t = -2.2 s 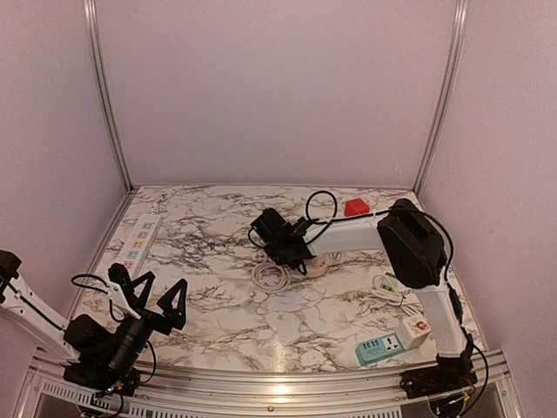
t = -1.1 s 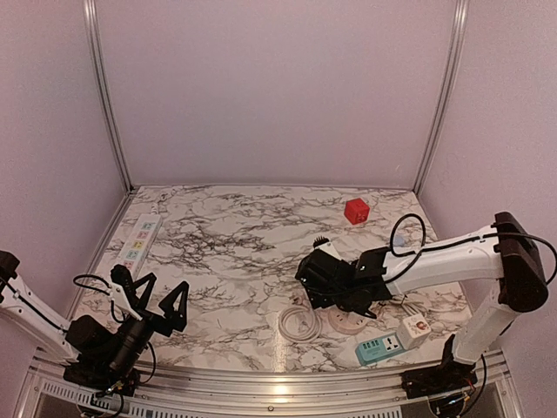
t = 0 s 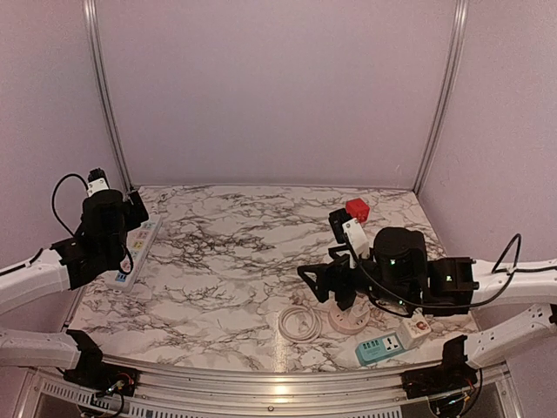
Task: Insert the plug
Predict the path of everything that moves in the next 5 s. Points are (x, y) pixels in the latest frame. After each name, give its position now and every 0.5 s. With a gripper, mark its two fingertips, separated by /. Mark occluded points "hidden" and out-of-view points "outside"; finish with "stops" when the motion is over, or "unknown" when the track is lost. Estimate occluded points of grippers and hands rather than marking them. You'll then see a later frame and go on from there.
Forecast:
long white power strip: (134, 252) (134, 252) (134, 252) (151, 251) (180, 246) (209, 256) (221, 260) stops
robot's left gripper: (99, 210)/(133, 195) (107, 231)/(135, 220) (119, 248)/(145, 236) (137, 251)/(163, 239) (168, 254)/(193, 248) (190, 258)/(215, 258) (205, 268)/(235, 273) (206, 279)/(241, 291) (208, 314)/(241, 335) (209, 326)/(241, 351) (196, 320)/(229, 342)
robot's right gripper: (299, 270)/(329, 253) (305, 265)/(335, 249) (308, 264)/(338, 248) (312, 259)/(342, 243) (314, 258)/(344, 243) (326, 249)/(356, 236) (334, 241)/(364, 230) (322, 244)/(360, 230) (342, 199)/(381, 192) (353, 225)/(387, 218) (370, 222)/(403, 225)

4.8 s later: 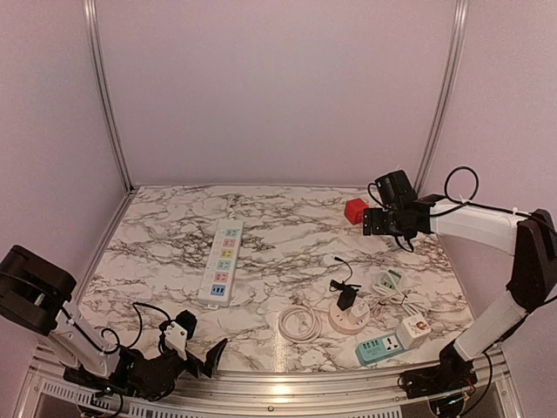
red cube plug adapter: (357, 211) (357, 211) (357, 211) (358, 211) (323, 197) (293, 257) (267, 330) (265, 338) (265, 349) (263, 355) (259, 358)
robot's left gripper: (194, 319)/(226, 341) (196, 320)/(229, 342) (186, 316)/(219, 337) (189, 318)/(222, 339) (190, 318)/(223, 338) (186, 316)/(218, 339) (215, 337)/(242, 372) (241, 340)/(265, 382) (244, 337)/(269, 380) (229, 332)/(254, 379) (242, 342)/(265, 388)
robot's right gripper: (368, 223)/(401, 224) (356, 216)/(386, 218) (346, 209)/(374, 208) (350, 211)/(370, 209) (334, 210)/(348, 210) (242, 251)/(256, 242) (266, 336)/(275, 323) (267, 341)/(269, 329) (269, 356)/(267, 342) (269, 365)/(267, 349) (262, 373)/(258, 358)

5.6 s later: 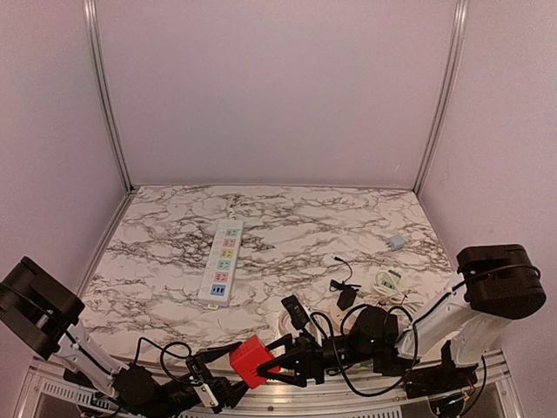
red cube plug adapter: (254, 361) (253, 354) (246, 341) (245, 340) (252, 342) (260, 345) (266, 347) (261, 345) (260, 344) (260, 342) (264, 359)
robot's left gripper: (243, 346)/(259, 375) (240, 337)/(258, 366) (227, 331)/(246, 357) (226, 330)/(245, 355) (228, 332)/(247, 356) (234, 333)/(254, 358) (251, 341)/(269, 364) (242, 337)/(260, 362) (239, 335)/(257, 360) (228, 328)/(256, 366) (205, 317)/(231, 368)
robot's right gripper: (258, 371)/(255, 359) (257, 364)/(261, 344) (241, 363)/(261, 331) (242, 363)/(264, 332) (238, 363)/(259, 331) (240, 357)/(260, 329) (246, 356)/(267, 329) (246, 350)/(267, 324) (243, 348)/(263, 324) (246, 351)/(263, 326) (255, 356)/(268, 327)

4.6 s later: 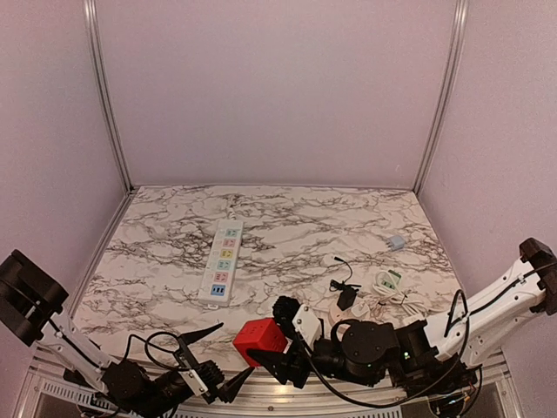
red cube plug adapter: (260, 342) (265, 364) (270, 385) (269, 392) (268, 395) (266, 397) (268, 395) (256, 376) (230, 345) (199, 310) (178, 287)
robot's left gripper: (223, 326)/(253, 367) (207, 321)/(229, 375) (238, 350)/(241, 408) (257, 360)/(256, 416) (263, 368)/outside (264, 372)/outside (266, 379)/(264, 413) (259, 370)/(258, 403) (213, 325)/(221, 354) (190, 305)/(200, 330) (170, 285)/(179, 304)
robot's right gripper: (248, 350)/(265, 325) (257, 359)/(269, 329) (266, 401)/(268, 368) (268, 412)/(268, 378) (267, 412)/(267, 377) (263, 416)/(262, 383) (264, 415)/(263, 381) (263, 404)/(271, 354) (285, 319)/(319, 282) (235, 297)/(271, 273) (190, 282)/(224, 267)

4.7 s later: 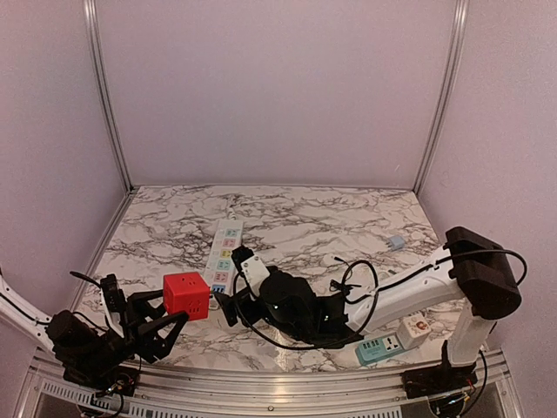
red cube plug adapter: (186, 296) (174, 283) (170, 280) stops
long white power strip: (221, 260) (221, 260) (221, 260) (221, 260) (221, 260) (221, 260) (221, 260) (221, 260) (221, 260) (224, 261) (241, 260)
robot's left gripper: (177, 292)/(186, 313) (162, 279)/(170, 296) (162, 278)/(169, 295) (162, 279)/(170, 295) (162, 278)/(171, 294) (162, 278)/(170, 294) (163, 279)/(172, 295) (162, 278)/(170, 293) stops
robot's right gripper: (216, 293)/(251, 272) (187, 272)/(220, 261) (194, 269)/(227, 261) (200, 262)/(232, 257) (227, 274)/(258, 270) (222, 294)/(255, 285) (220, 293)/(254, 283) (199, 260)/(234, 255) (205, 268)/(238, 264) (207, 266)/(240, 265) (236, 270)/(270, 268)

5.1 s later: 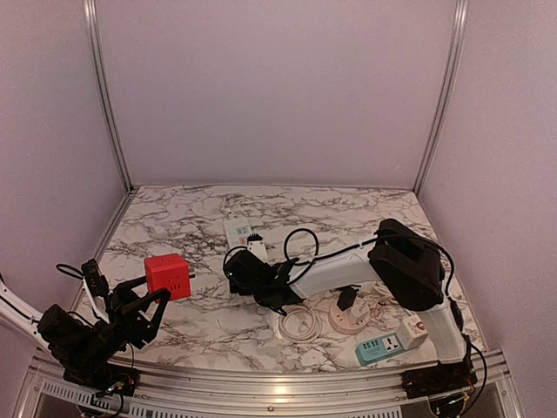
red cube plug adapter: (167, 278) (168, 278) (169, 279) (170, 280) (171, 280) (171, 280) (172, 280) (171, 280) (171, 280) (185, 294) (207, 317)
long white power strip: (245, 259) (247, 259) (249, 259) (248, 261) (247, 264) (246, 268) stops
robot's left gripper: (159, 276)/(167, 291) (161, 277)/(168, 292) (161, 277)/(169, 292) (162, 278)/(171, 293) (163, 279)/(172, 294) (164, 279)/(173, 295) (164, 279)/(173, 295) (163, 278)/(172, 294) (163, 278)/(171, 293) (168, 283)/(177, 300) (200, 316)/(209, 343)
robot's right gripper: (239, 273)/(272, 271) (236, 277)/(269, 270) (241, 270)/(273, 260) (239, 273)/(269, 264) (235, 270)/(263, 262) (236, 274)/(259, 267) (234, 284)/(263, 273) (229, 295)/(256, 272) (240, 293)/(267, 264) (255, 321)/(265, 271) (261, 338)/(270, 284)

